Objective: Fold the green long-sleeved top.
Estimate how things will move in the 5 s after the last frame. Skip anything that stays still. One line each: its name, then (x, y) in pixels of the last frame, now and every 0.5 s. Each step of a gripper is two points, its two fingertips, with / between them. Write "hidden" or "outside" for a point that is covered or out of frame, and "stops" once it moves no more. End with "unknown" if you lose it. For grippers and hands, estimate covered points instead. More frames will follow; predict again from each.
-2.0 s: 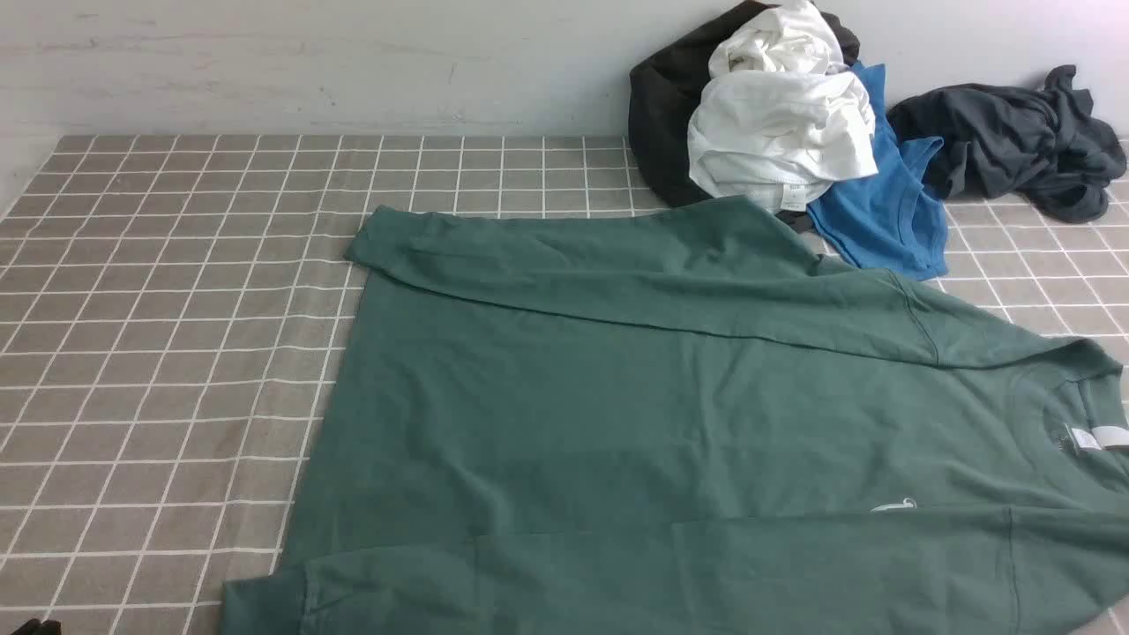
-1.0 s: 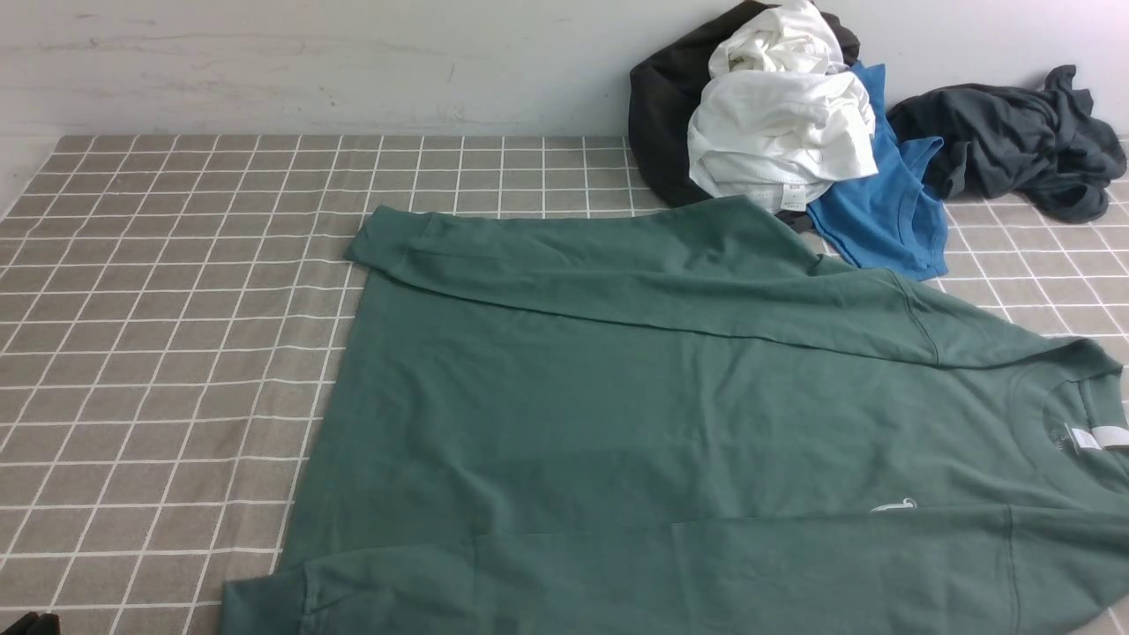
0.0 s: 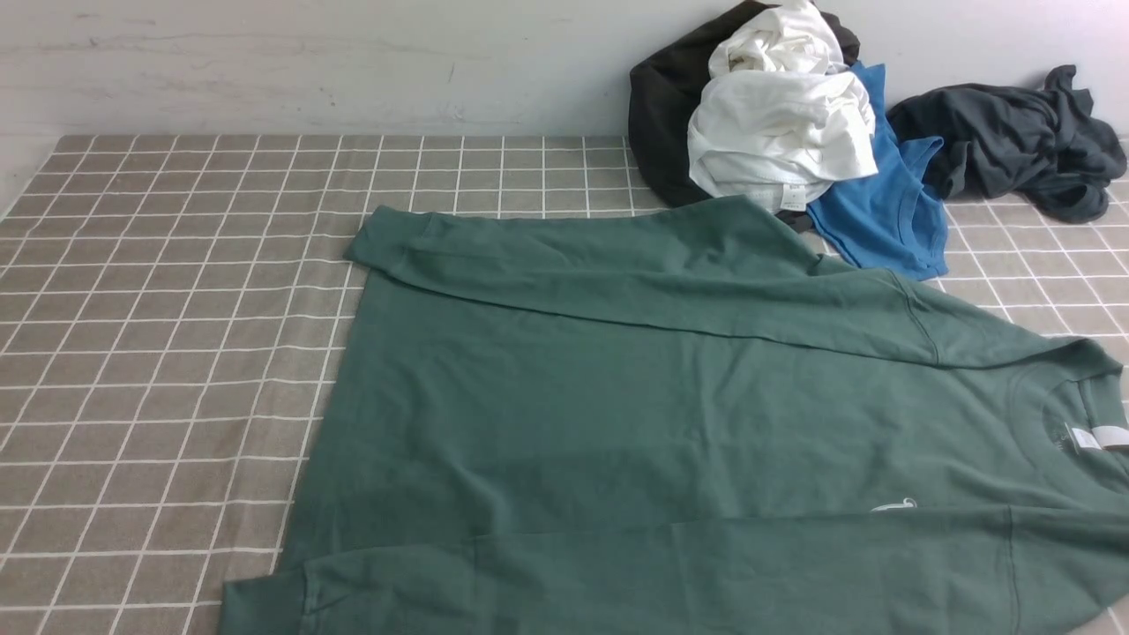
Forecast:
robot's left gripper: outside (98, 427)/(98, 427) (174, 617)/(229, 615) (252, 561)/(253, 561) (265, 341)/(265, 341) (290, 282)/(290, 282) (311, 286)/(329, 291) (347, 235)/(380, 234) (365, 229)/(366, 229) (309, 226)/(310, 227) (259, 452)/(271, 456)
robot's right gripper: outside outside (946, 421)/(946, 421) (933, 424)/(933, 424) (934, 424)/(934, 424) (906, 487)/(935, 474) (896, 483)/(943, 466) (891, 468)/(939, 451) (891, 464)/(938, 447) (894, 483)/(942, 466) (897, 494)/(945, 477)

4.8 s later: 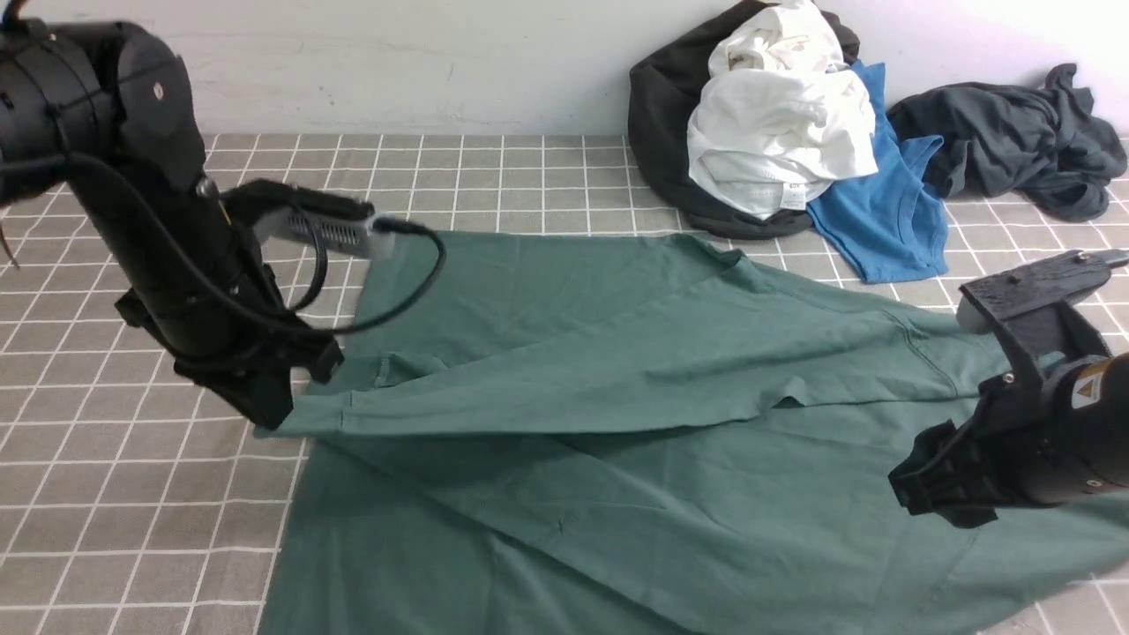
green long-sleeved top: (676, 448) (676, 448) (676, 448) (676, 448) (670, 454) (667, 457) (660, 431) (656, 370) (669, 340) stops
robot's left gripper: (275, 416)/(276, 416) (234, 513)/(282, 538) outside outside (221, 633)/outside outside (223, 596)/(225, 599) (279, 266)/(282, 266) (352, 219)/(364, 224) (283, 87)/(312, 98) (257, 75)/(257, 75)
robot's right gripper: (904, 490)/(951, 471) (888, 512)/(931, 492) (863, 499)/(897, 479) (869, 503)/(894, 483) (994, 561)/(1020, 507) (1003, 629)/(1006, 575) (1021, 570)/(1022, 569) (984, 339)/(985, 338) (923, 278)/(926, 276) (1006, 294)/(1037, 285) (1103, 347)/outside

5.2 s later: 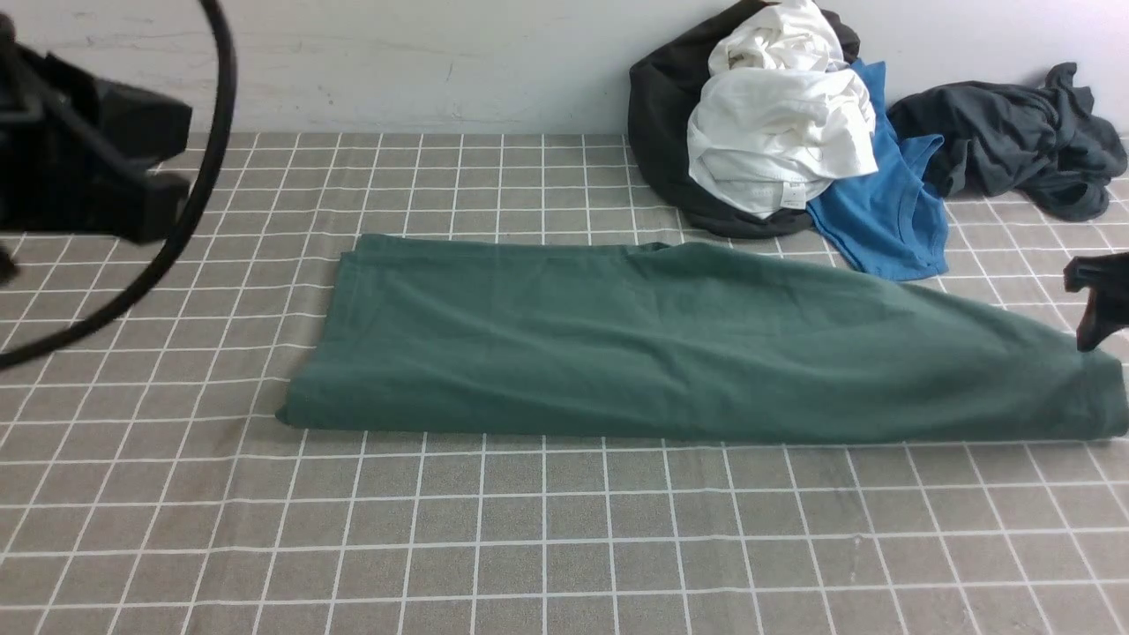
green long-sleeved top: (676, 346) (676, 343) (749, 339) (774, 341) (736, 347) (698, 354) (683, 356) stops
robot's left gripper: (179, 130)/(179, 130) (125, 386)/(125, 386) (124, 366)/(124, 366) (163, 370)/(163, 370) (169, 372)/(169, 372) (127, 325)/(127, 325) (19, 307)/(19, 307) outside outside outside outside
robot's right gripper: (1089, 349)/outside (1041, 403)/(1077, 412) outside (713, 214)/(716, 213) (526, 322)/(541, 317) (590, 316)/(620, 296) (497, 343)/(497, 343) outside (1025, 408)/(1025, 408) (998, 504)/(998, 504) (1088, 557)/(1088, 557)

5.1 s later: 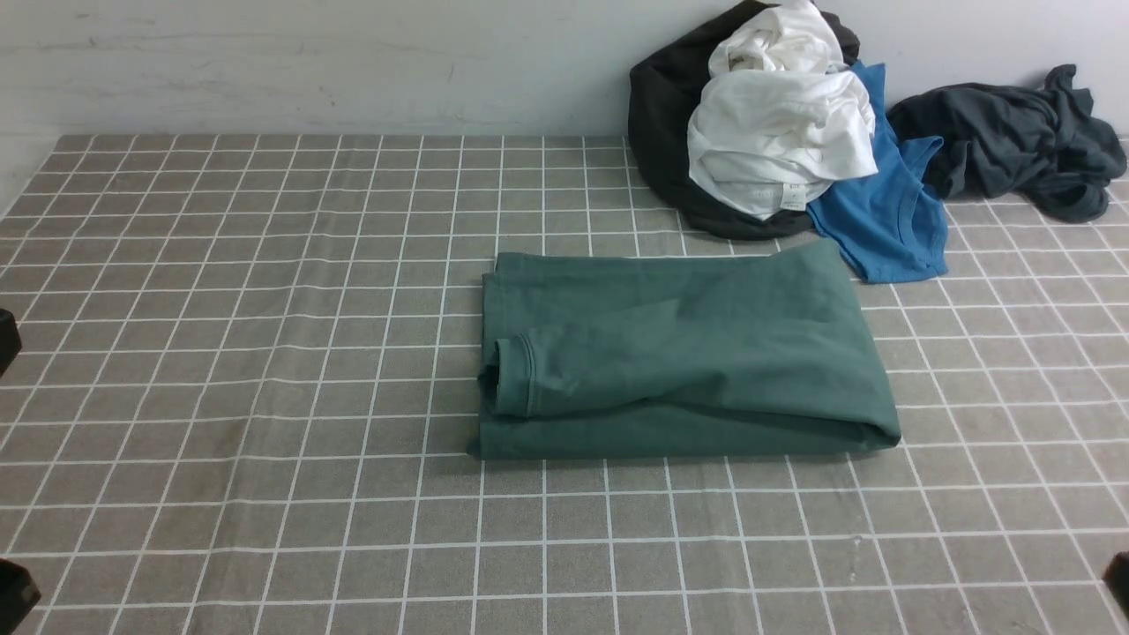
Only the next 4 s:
robot's left gripper: outside outside outside outside (11, 525)/(11, 525) outside stops

